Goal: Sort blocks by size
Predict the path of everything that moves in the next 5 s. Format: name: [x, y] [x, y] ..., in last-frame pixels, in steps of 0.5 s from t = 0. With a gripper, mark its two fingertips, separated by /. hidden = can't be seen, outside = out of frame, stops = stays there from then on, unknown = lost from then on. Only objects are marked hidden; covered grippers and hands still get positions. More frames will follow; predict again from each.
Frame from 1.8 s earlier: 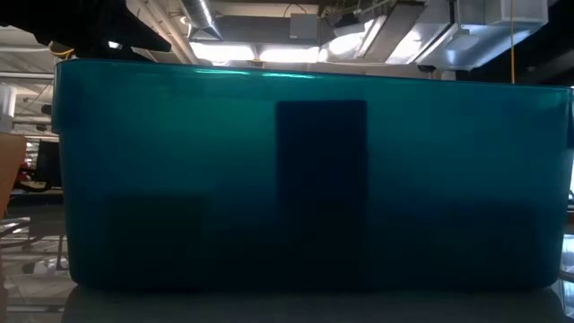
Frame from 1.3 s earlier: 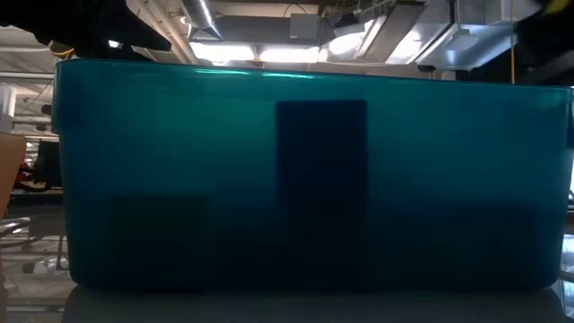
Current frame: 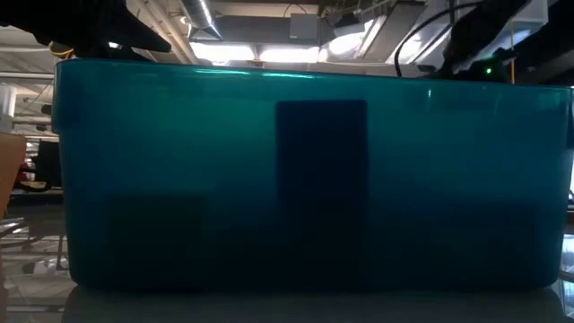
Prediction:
right gripper: [462, 184]/[507, 184] [466, 217]/[502, 217] [466, 214]/[491, 214] [453, 130]/[480, 130] [534, 103]/[561, 103] outside outside outside outside [500, 134]/[544, 134] [493, 165]/[538, 165]

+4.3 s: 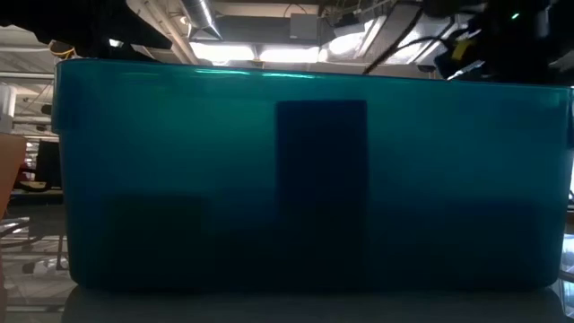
right gripper: [502, 121]/[547, 121] [496, 153]/[540, 153] [489, 184]/[534, 184] [485, 198]/[528, 198] [482, 212]/[523, 212] [480, 220]/[520, 220] [481, 220]/[517, 220] [485, 221]/[514, 221] [479, 198]/[506, 198] [468, 157]/[495, 157] [457, 117]/[484, 117]

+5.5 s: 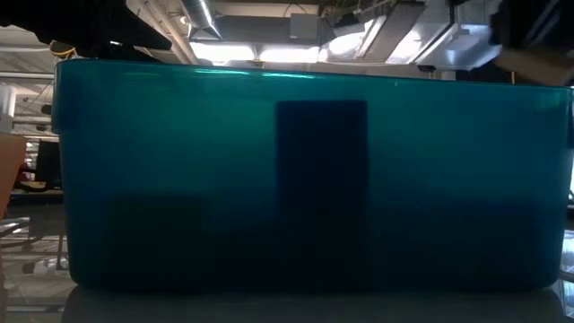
right gripper: [534, 63]/[556, 57] outside outside outside [525, 103]/[567, 103] [444, 130]/[488, 130] [398, 170]/[440, 170] [397, 202]/[435, 202] [401, 215]/[435, 215] [404, 221]/[435, 221] [407, 228]/[435, 228]

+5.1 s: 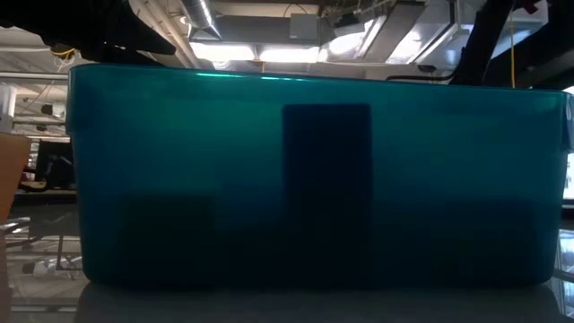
small red block: hidden hidden hidden hidden hidden hidden [214, 59] [114, 24] [34, 13] hidden hidden
right gripper: [408, 229]/[435, 229] [408, 227]/[433, 227] [408, 224]/[430, 224] [396, 192]/[416, 194] [384, 159]/[402, 163] [304, 109]/[319, 117] [215, 59]/[227, 72] [118, 26]/[128, 46] [41, 14]/[48, 39] outside outside

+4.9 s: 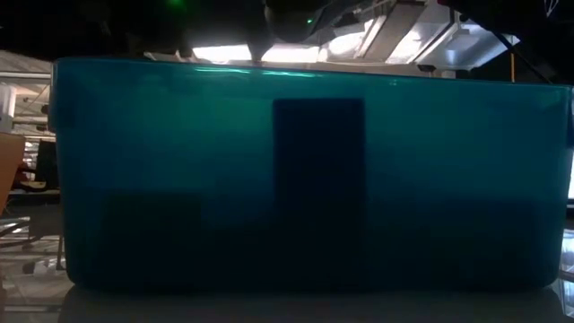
left gripper: [175, 50]/[163, 66] [167, 44]/[159, 63] [166, 60]/[154, 74] [151, 100]/[135, 107] [165, 150]/[137, 150] [179, 193]/[145, 193] [183, 214]/[147, 214] [187, 220]/[155, 220] [185, 220]/[160, 220] [187, 196]/[165, 197] [193, 157]/[172, 160]
right gripper: outside [231, 23]/[239, 13] [284, 55]/[304, 49] [338, 88]/[381, 97] [361, 100]/[400, 108] [363, 101]/[401, 108] [364, 103]/[402, 110] [365, 104]/[403, 111] [365, 104]/[404, 111] [350, 93]/[380, 102] [326, 76]/[342, 88]

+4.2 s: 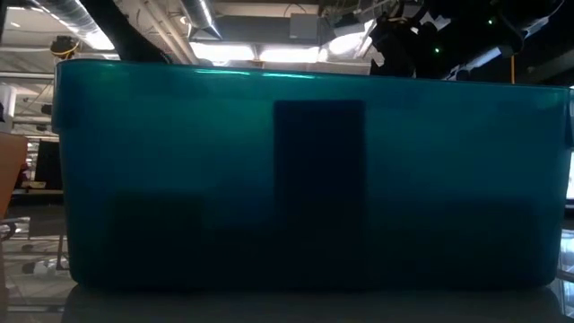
long red block: hidden hidden hidden hidden [204, 69] [203, 66] [221, 64] [313, 57] [405, 50] hidden hidden
left gripper: [184, 220]/[161, 220] [189, 180]/[168, 182] [195, 141]/[174, 145] [198, 102]/[179, 108] [193, 71]/[178, 82] [192, 68]/[178, 79] [194, 69]/[178, 80] [204, 74]/[180, 86] [215, 79]/[182, 91] stops
right gripper: [365, 104]/[404, 111] [341, 86]/[365, 97] [316, 69]/[326, 82] [284, 53]/[285, 67] [228, 47]/[242, 58] [212, 61]/[223, 75] [229, 60]/[236, 69] [320, 50]/[316, 45] [412, 40]/[397, 22] outside outside

